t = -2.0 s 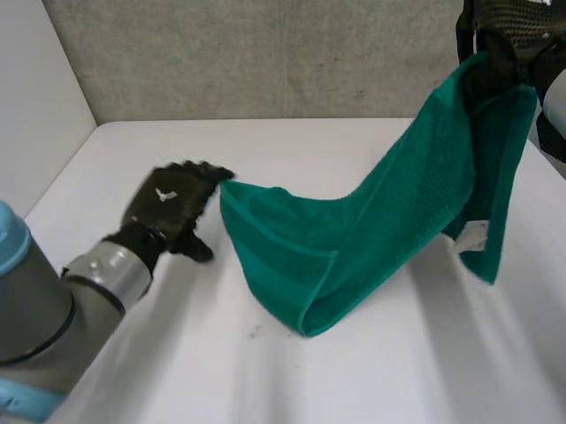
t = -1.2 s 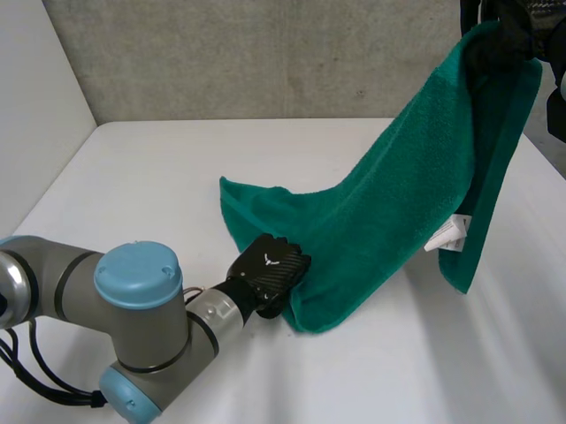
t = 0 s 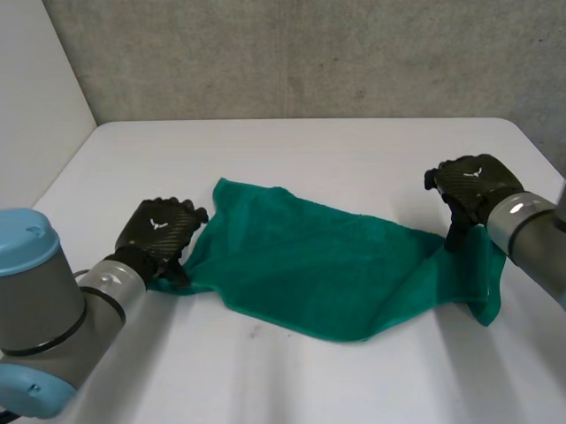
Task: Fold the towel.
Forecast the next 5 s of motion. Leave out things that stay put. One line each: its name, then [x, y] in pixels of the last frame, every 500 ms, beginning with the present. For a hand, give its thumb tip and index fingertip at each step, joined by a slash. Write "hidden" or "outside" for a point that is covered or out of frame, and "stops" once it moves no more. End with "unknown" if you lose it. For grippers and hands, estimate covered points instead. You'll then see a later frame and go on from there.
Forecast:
green towel: [325, 266] [324, 261] [330, 188] [342, 68] [329, 187] [333, 228] [333, 228] [332, 210] [324, 237] [328, 261] [322, 241]
left robot hand: [185, 283]/[205, 219] [170, 297]/[194, 237] outside outside [153, 222]/[160, 194] [141, 217]/[148, 189] [141, 219]/[148, 191] [142, 222]/[149, 195] [115, 263]/[126, 235] [137, 250]/[151, 216] [174, 220]/[187, 166]
right robot hand: [452, 247]/[428, 185] [437, 289]/[409, 241] outside outside [441, 260]/[436, 234] [468, 292]/[460, 248] [495, 306]/[478, 255] [518, 260]/[505, 234] [536, 271]/[514, 243] [511, 256]/[487, 224] [464, 208]/[447, 156]

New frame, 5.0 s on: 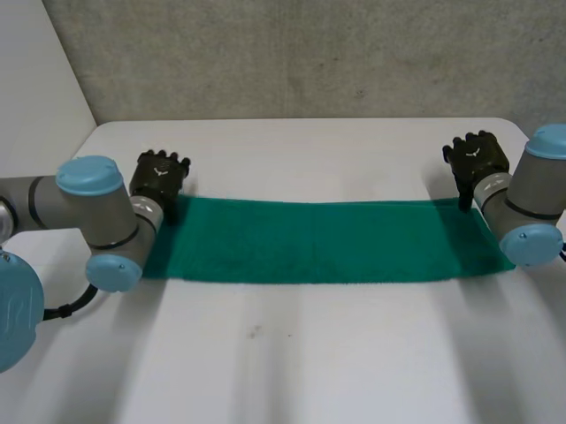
green towel: [322, 241] [322, 241] [349, 243] [335, 248] [325, 253] [322, 256] [318, 258] [318, 259] [323, 259] [328, 260] [329, 260]
left robot hand: [174, 220]/[187, 166] [165, 246]/[185, 178] [166, 267]/[185, 197] [162, 266]/[182, 192] [207, 248]/[230, 169] [242, 271]/[259, 196] [216, 283]/[222, 204] [197, 271]/[200, 186] [197, 263]/[201, 177] [198, 254]/[201, 168] [236, 255]/[246, 171]
right robot hand: [464, 208]/[447, 156] [479, 244]/[463, 178] [539, 254]/[526, 231] [365, 251]/[335, 218] [338, 258]/[308, 201] [406, 273]/[385, 225] [368, 270]/[347, 225] [312, 276]/[284, 221] [291, 297]/[255, 239] [269, 317]/[225, 257] [359, 270]/[338, 215]

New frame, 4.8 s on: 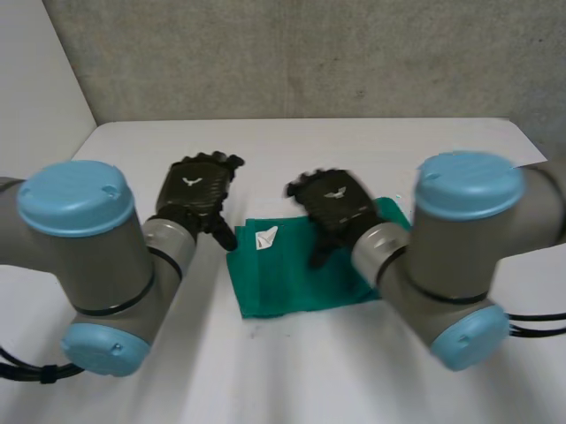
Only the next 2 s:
green towel: [329, 260] [329, 260] [305, 258] [300, 267] [296, 275]
left robot hand: [232, 246]/[241, 162] [241, 269]/[254, 185] [221, 243]/[227, 157] [244, 283]/[243, 207] [262, 314]/[256, 247]
right robot hand: [315, 263]/[289, 191] [424, 279]/[410, 251] [305, 269]/[275, 233] [320, 284]/[296, 236] [332, 296]/[312, 238]

